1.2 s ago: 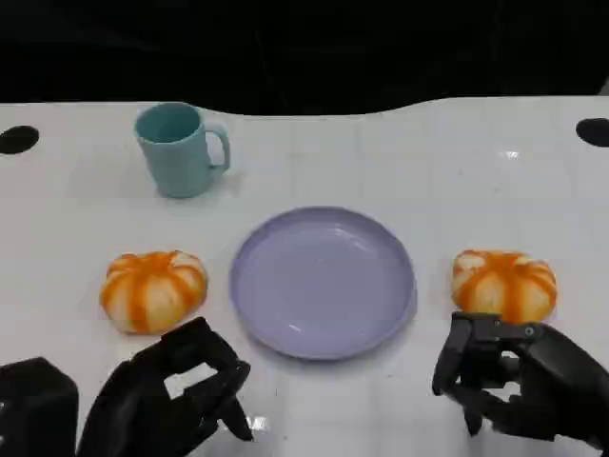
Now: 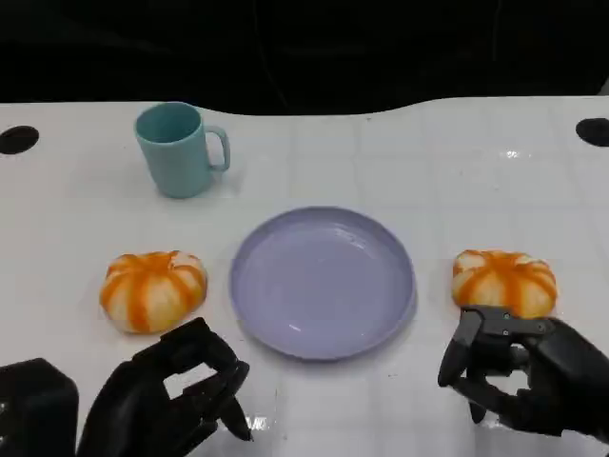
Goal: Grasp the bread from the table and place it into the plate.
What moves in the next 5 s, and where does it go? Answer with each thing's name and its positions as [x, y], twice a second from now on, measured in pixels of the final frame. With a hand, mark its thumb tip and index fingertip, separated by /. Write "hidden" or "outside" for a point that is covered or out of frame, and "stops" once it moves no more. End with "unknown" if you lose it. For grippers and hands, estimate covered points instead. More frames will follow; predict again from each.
orange striped bread roll: [503, 290] [503, 290] [503, 290] [503, 290] [503, 290] [503, 289] [502, 283] [502, 274] [502, 265] [484, 257] [439, 250]
right robot hand: [451, 381]/[442, 384] [464, 368]/[426, 303] [502, 358]/[454, 260] [519, 353]/[462, 252] [521, 350]/[459, 259] [520, 343]/[460, 263] [516, 332]/[461, 261] [509, 318]/[463, 256] [501, 303]/[466, 250] [480, 293]/[450, 245] [439, 289]/[407, 242]

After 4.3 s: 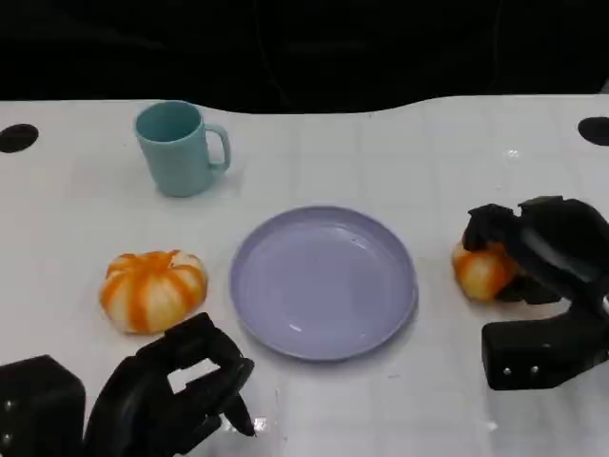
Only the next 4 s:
orange striped bread roll: [502, 260] [457, 253] [412, 246] [366, 239] [332, 276] [287, 302] [297, 308] stops
right robot hand: [497, 294]/[467, 247] [455, 291]/[424, 243] [414, 287]/[381, 240] [372, 284]/[338, 236] [349, 308]/[303, 251] [340, 300]/[292, 229] [366, 304]/[319, 232] [408, 328]/[371, 284] [437, 358]/[425, 341]

